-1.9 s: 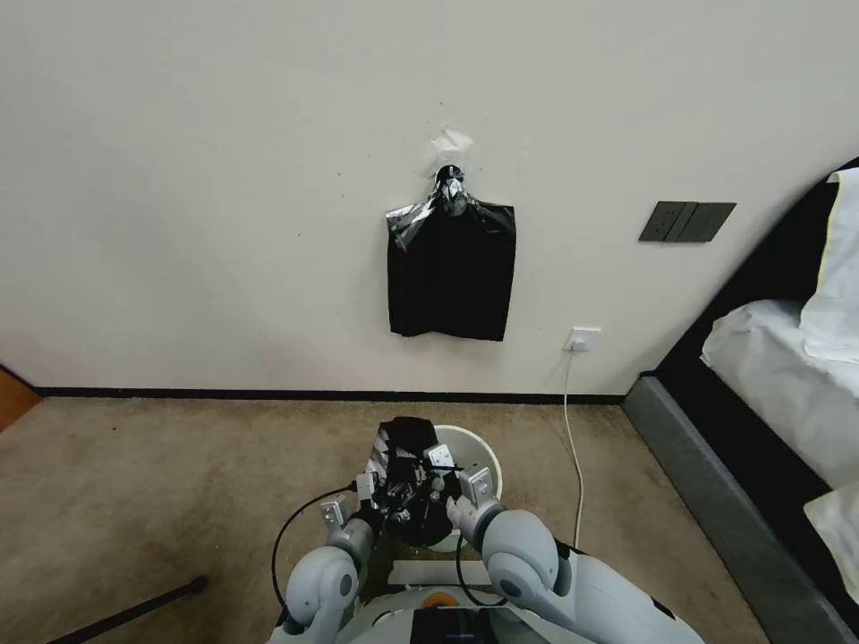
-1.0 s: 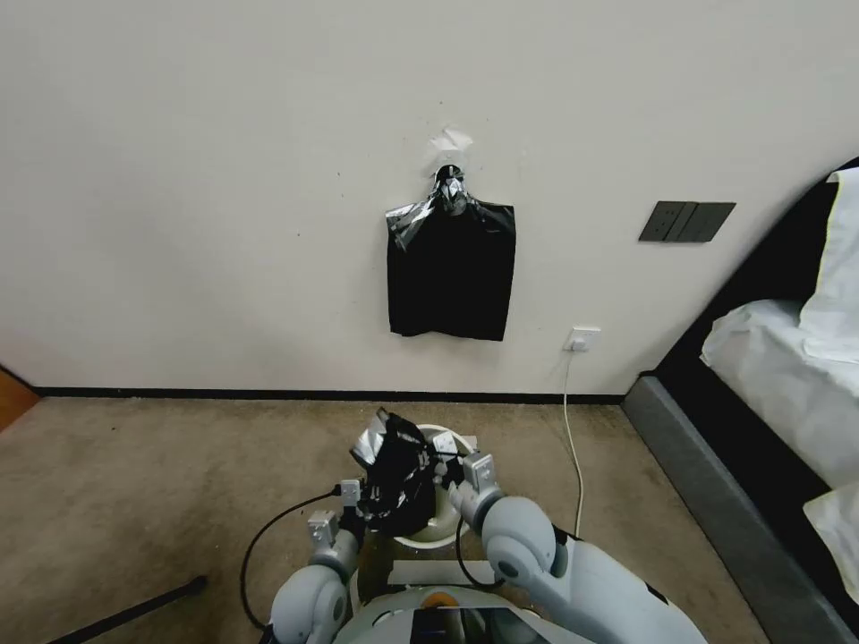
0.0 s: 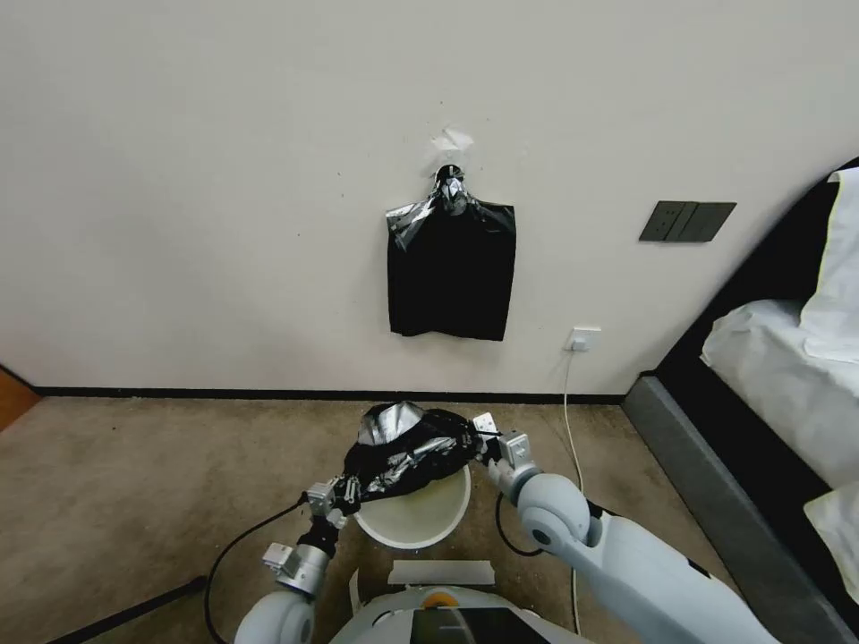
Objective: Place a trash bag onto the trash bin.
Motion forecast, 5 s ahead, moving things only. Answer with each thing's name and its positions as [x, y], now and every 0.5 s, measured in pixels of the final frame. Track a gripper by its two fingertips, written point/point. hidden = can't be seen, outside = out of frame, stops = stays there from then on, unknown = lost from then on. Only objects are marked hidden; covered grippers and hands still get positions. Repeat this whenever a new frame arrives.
white trash bin: [412, 488] [401, 464] [396, 457] [390, 451] [389, 451] [389, 453] [389, 454] [389, 454] [393, 455] [403, 455] [407, 454]
robot's left gripper: [360, 453]/[361, 453] [351, 437]/[352, 437] [344, 431]/[345, 431] [339, 438]/[340, 437] [337, 443]/[338, 442] [338, 445]/[339, 444] [340, 444]/[341, 444] [340, 445]/[341, 445] [341, 447]/[342, 447] [355, 448]/[356, 448] [359, 452]/[360, 451]
robot's right gripper: [459, 423]/[459, 424] [463, 446]/[463, 446] [455, 461]/[454, 461] [474, 435]/[452, 448] [456, 426]/[428, 472] [433, 453]/[421, 506] [424, 466]/[417, 497] [417, 486]/[416, 487] [403, 532]/[403, 532] [422, 526]/[422, 526] [447, 509]/[447, 509]

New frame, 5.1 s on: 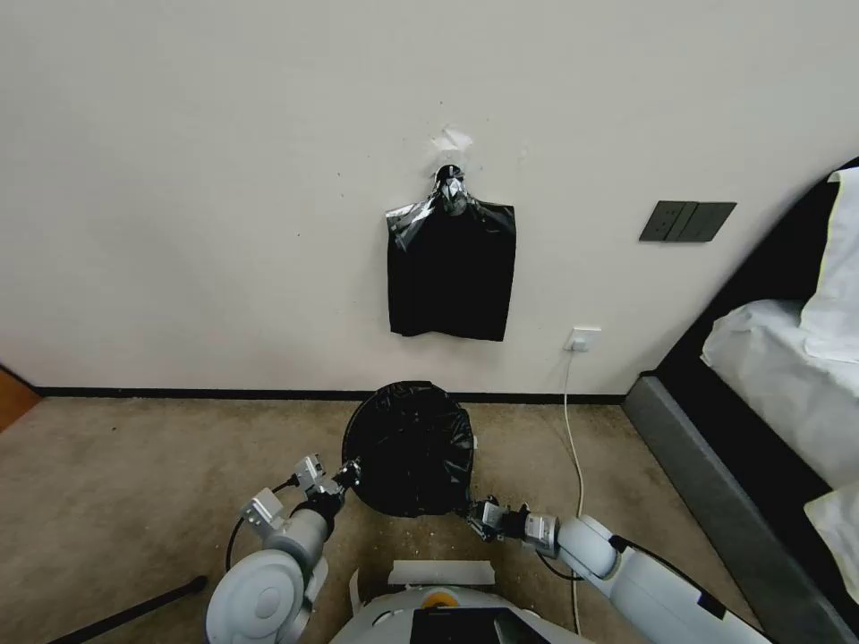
black trash bag: [409, 451] [395, 453] [386, 456] [376, 467] [384, 463] [388, 462] [392, 462] [396, 463] [402, 468] [421, 488] [429, 496]
white trash bin: [408, 454] [395, 454] [386, 454] [377, 464] [384, 462] [388, 460] [392, 461] [396, 461] [402, 465] [421, 485] [429, 492]
robot's left gripper: [359, 452]/[360, 451] [347, 452]/[347, 452] [339, 455]/[340, 455] [328, 458]/[329, 457] [337, 445]/[338, 445] [342, 439]/[343, 439] [356, 438]/[357, 438] [355, 439]/[356, 439] [356, 454]/[357, 454] [375, 473]/[376, 472] [379, 480]/[381, 479]
robot's right gripper: [449, 508]/[449, 509] [438, 514]/[434, 536] [436, 499]/[428, 551] [483, 389]/[454, 417] [430, 411]/[420, 425] [401, 443]/[401, 443] [395, 456]/[395, 456] [390, 459]/[390, 459] [403, 429]/[403, 429] [428, 395]/[413, 409] [439, 398]/[405, 428]

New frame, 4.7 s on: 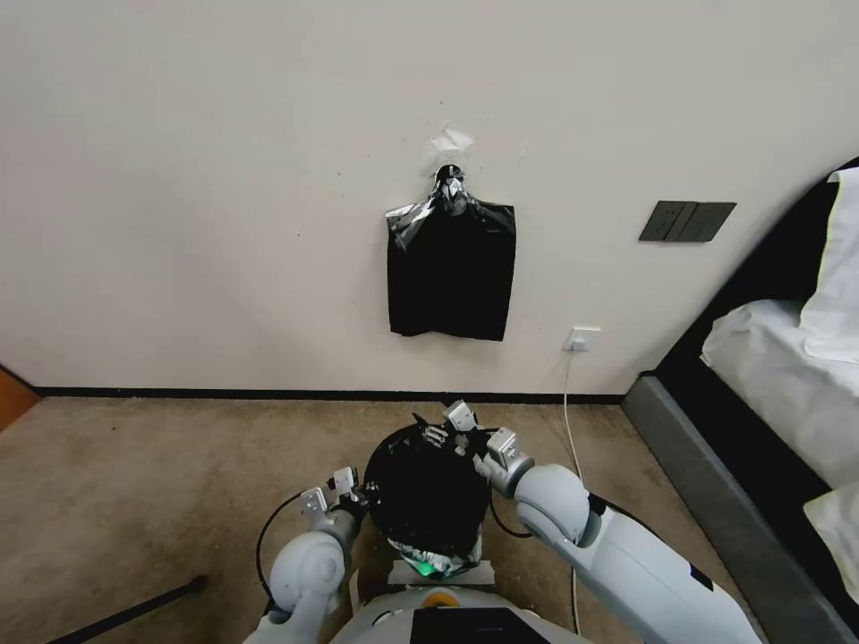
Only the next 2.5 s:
robot's left gripper: [377, 480]/[378, 480] [376, 479]/[384, 476] [365, 476]/[394, 467] [332, 438]/[372, 430] [287, 433]/[332, 429] [288, 434]/[334, 430]
robot's right gripper: [436, 397]/[412, 417] [440, 400]/[405, 430] [438, 403]/[404, 433] [465, 399]/[428, 422] [528, 416]/[486, 425] [527, 414]/[485, 424]

